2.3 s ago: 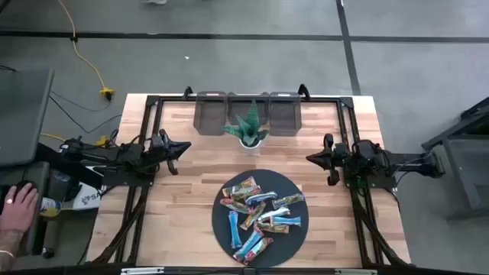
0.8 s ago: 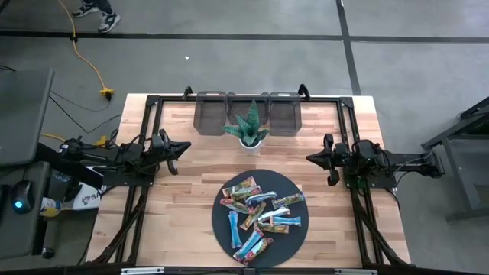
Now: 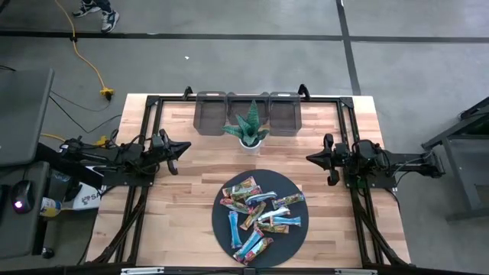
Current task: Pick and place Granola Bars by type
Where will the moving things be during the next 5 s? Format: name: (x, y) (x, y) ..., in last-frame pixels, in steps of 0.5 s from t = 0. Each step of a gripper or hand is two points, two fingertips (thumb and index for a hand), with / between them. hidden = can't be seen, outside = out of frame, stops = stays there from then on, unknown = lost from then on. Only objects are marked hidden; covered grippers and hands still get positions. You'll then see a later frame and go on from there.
right gripper: (306, 157)/(306, 159) (306, 157)/(306, 158) (307, 157)/(307, 158) (309, 155)/(309, 158) (306, 150)/(309, 157) (287, 173)/(291, 182) (268, 218)/(273, 227) (253, 244)/(259, 252) (244, 259)/(250, 267) (249, 252)/(255, 263) (253, 244)/(260, 258)

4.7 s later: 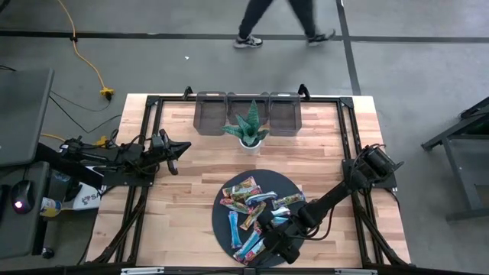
pink and green granola bar: (258, 250) (258, 250) (258, 250) (258, 250) (259, 249) (261, 252) (256, 250) (243, 193) (237, 126) (241, 104) (246, 92)
right gripper: (251, 247)/(258, 260) (254, 241)/(261, 257) (255, 241)/(263, 255) (257, 241)/(264, 253) (260, 244)/(264, 251) (261, 247)/(265, 251) (259, 242)/(263, 246) (250, 188)/(252, 193) (248, 128)/(246, 133) (251, 106)/(249, 110) (254, 93)/(253, 97)

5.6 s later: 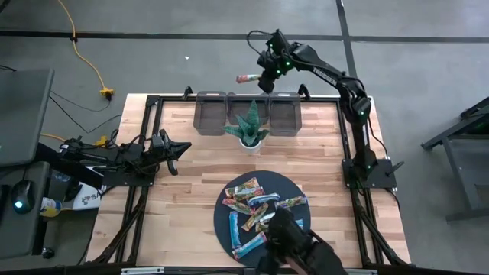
pink and green granola bar: (253, 78) (253, 88) (254, 99) (254, 105) hidden hidden hidden (254, 107) stops
right gripper: (259, 76)/(258, 80) (259, 86)/(258, 91) (259, 95)/(257, 103) (257, 102)/(255, 111) (254, 105)/(252, 115) (250, 108)/(248, 120) (247, 136)/(247, 148) (244, 182)/(248, 193) (241, 191)/(245, 202) (237, 201)/(242, 212) (244, 225)/(249, 235)
hand on the right: (287, 260)/(313, 241) (285, 263)/(310, 247) (283, 267)/(306, 253) (281, 269)/(304, 256) outside outside outside outside outside outside outside

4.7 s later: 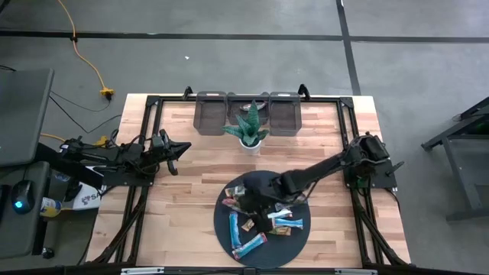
blue granola bar: (250, 245) (250, 245) (250, 245) (250, 245) (250, 245) (250, 245) (240, 246) (221, 233) (219, 196) (231, 149) (244, 103)
right gripper: (236, 205)/(241, 215) (246, 233)/(252, 244) (247, 241)/(254, 252) (248, 239)/(254, 250) (249, 240)/(254, 248) (250, 241)/(254, 247) (241, 243)/(244, 248) (223, 230)/(226, 235) (221, 193)/(223, 199) (233, 146)/(234, 152) (248, 101)/(247, 106)

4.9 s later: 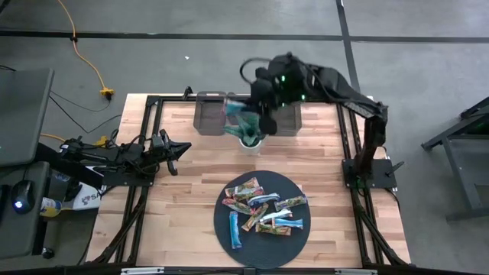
blue granola bar: (242, 108) (252, 83) (257, 83) (253, 100) (252, 108) (253, 110) stops
right gripper: (246, 105)/(245, 111) (255, 82)/(254, 86) (259, 82)/(257, 86) (256, 99)/(254, 103) (256, 101)/(253, 108) (259, 85)/(256, 94) (260, 85)/(257, 95) (264, 120)/(263, 131) (272, 158)/(274, 170) (275, 174)/(277, 187) (268, 180)/(271, 192)
hand on the right: outside outside outside (308, 273)/(325, 263) (298, 272)/(319, 258) outside outside outside outside outside outside

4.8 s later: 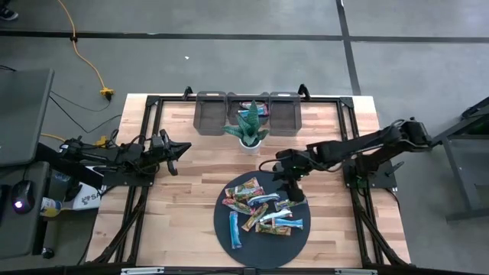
green and tan granola bar: (242, 188) (242, 188) (242, 188) (242, 188) (242, 187) (242, 186) (241, 186) (238, 185) (226, 178) (217, 152) (236, 107)
right gripper: (274, 179)/(277, 191) (260, 180)/(263, 193) (248, 179)/(251, 191) (244, 182)/(247, 193) (244, 182)/(247, 191) (245, 182)/(247, 188) (245, 182)/(247, 187) (242, 181)/(244, 187) (231, 174)/(233, 179) (222, 149)/(223, 155) (240, 105)/(239, 111)

